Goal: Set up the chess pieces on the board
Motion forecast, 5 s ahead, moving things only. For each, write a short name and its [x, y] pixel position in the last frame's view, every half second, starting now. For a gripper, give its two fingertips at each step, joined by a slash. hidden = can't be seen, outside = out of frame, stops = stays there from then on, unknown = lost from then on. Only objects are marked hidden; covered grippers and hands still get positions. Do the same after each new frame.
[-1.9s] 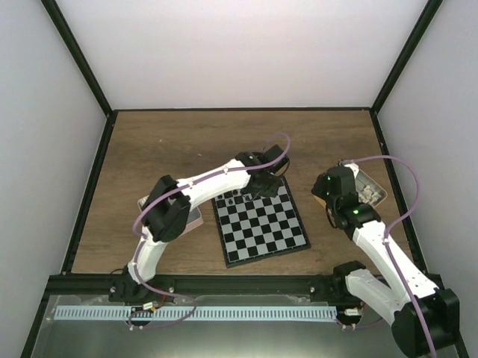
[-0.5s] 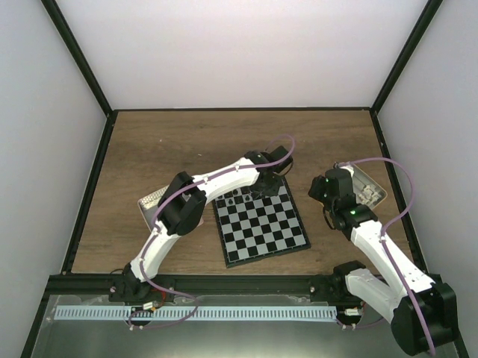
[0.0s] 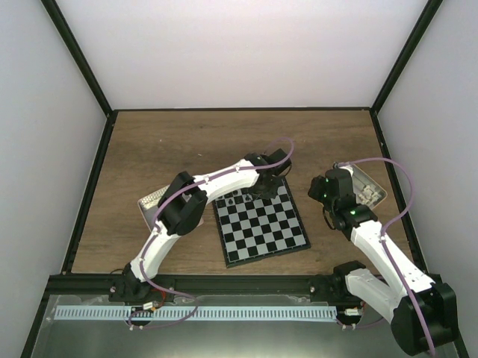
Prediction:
robot's left gripper: [260, 193]/[263, 193] [263, 191]/[264, 191] [262, 191]/[267, 192] [240, 177]/[253, 179] [167, 212]/[182, 209] [159, 226]/[175, 219] [167, 219]/[175, 215] [165, 216]/[178, 211] [168, 224]/[181, 218] [170, 217]/[178, 213] [169, 213]/[178, 209]
robot's right gripper: [314, 179]/[323, 184] [313, 179]/[322, 184] [312, 180]/[322, 185] [306, 181]/[316, 185] [296, 174]/[304, 178] [290, 171]/[298, 175] stops

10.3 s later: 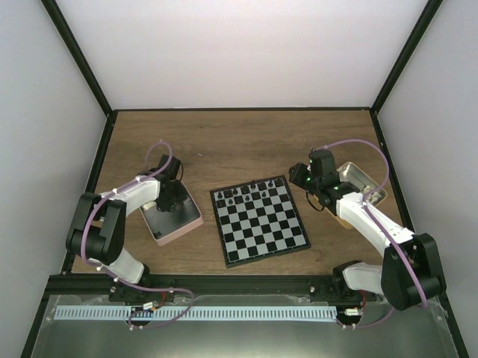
small black chess piece: [158, 234] [158, 234] [158, 234] [158, 234] [158, 234] [156, 235] [147, 236] stops
robot's left gripper: [174, 204]/[181, 199] [172, 207]/[179, 203] [174, 205]/[180, 201] [207, 194]/[215, 192] [215, 199]/[223, 199] [200, 201]/[207, 200] [194, 209]/[203, 207] [196, 209]/[202, 207] [198, 207]/[201, 206] [218, 186]/[221, 186] [242, 178]/[243, 180]
robot's right gripper: [290, 170]/[298, 174] [290, 172]/[298, 176] [288, 173]/[296, 177] [287, 175]/[295, 180] [293, 179]/[301, 183] [293, 179]/[301, 184] [292, 181]/[300, 186] [292, 181]/[301, 186] [287, 182]/[296, 186] [250, 183]/[256, 184] [244, 173]/[246, 172]

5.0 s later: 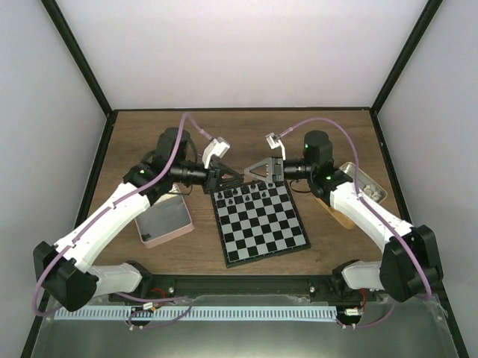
black chess pawn: [243, 175] [248, 186] [249, 189] [248, 188] [246, 185] [244, 181] [240, 171] hidden hidden hidden hidden
robot's left gripper: [241, 178]/[243, 180] [244, 187]/[245, 189] [245, 188]/[245, 190] [245, 188]/[246, 190] [245, 189]/[246, 191] [241, 182]/[242, 185] [236, 172]/[238, 176] [236, 174]/[237, 179] [235, 174]/[237, 179] [220, 162]/[234, 183] [194, 161]/[217, 165]
robot's right gripper: [244, 172]/[246, 172] [245, 176]/[245, 176] [246, 179]/[246, 179] [245, 185]/[245, 185] [244, 186]/[245, 187] [243, 181]/[244, 182] [241, 170]/[244, 171] [237, 173]/[240, 174] [236, 175]/[236, 175] [254, 172]/[255, 172] [276, 187]/[278, 187]

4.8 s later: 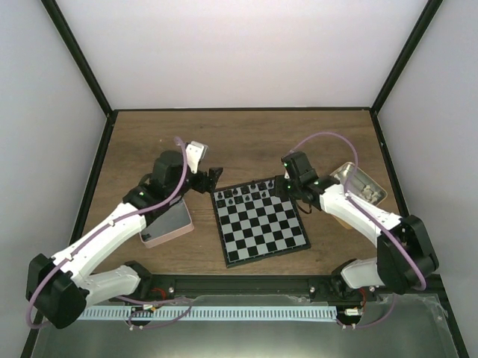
pink metal tin: [163, 216] [163, 216] [163, 216] [163, 216] [163, 216] [171, 211] [178, 205] stops
small black chess piece: [146, 236] [146, 236] [146, 236] [146, 236] [146, 236] [159, 234] [170, 227] [170, 227] [170, 227] [178, 227] [186, 227]
robot's left gripper: [201, 161]/[222, 169] [191, 165]/[215, 166] [179, 168]/[203, 166] [142, 184]/[167, 170] [113, 223]/[131, 199] [150, 233]/[159, 215] [161, 227]/[164, 214] [136, 189]/[150, 174] [154, 187]/[169, 180] [154, 187]/[162, 183] [150, 195]/[153, 193]
robot's right gripper: [277, 185]/[278, 185] [275, 190]/[276, 190] [273, 190]/[275, 190] [269, 183]/[281, 183] [270, 175]/[284, 177] stops

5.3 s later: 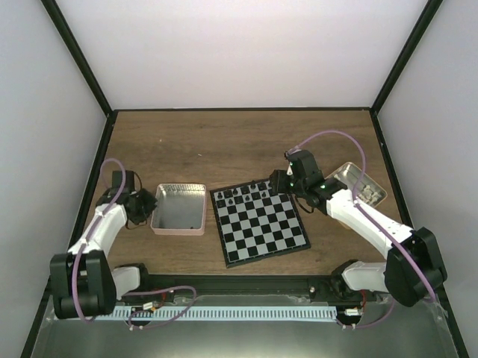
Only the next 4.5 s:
pink metal tin: [179, 209] [181, 210] [181, 210] [179, 205] [175, 196] [173, 192] [173, 192] [173, 190] [174, 185] [175, 179]
small black chess piece: [192, 227] [195, 228] [195, 228] hidden hidden hidden hidden hidden hidden [196, 170]
robot's left gripper: [152, 208]/[155, 205] [151, 215]/[159, 204] [152, 211]/[161, 202] [153, 209]/[159, 203] [149, 204]/[151, 201] [150, 214]/[159, 201] [137, 175]/[157, 166] [147, 179]/[164, 173] [152, 181]/[160, 178] [151, 185]/[155, 183]
robot's right gripper: [270, 178]/[284, 178] [268, 177]/[283, 178] [270, 174]/[285, 176] [272, 173]/[287, 176] [277, 170]/[292, 174] [284, 172]/[298, 178] [287, 163]/[302, 166] stops

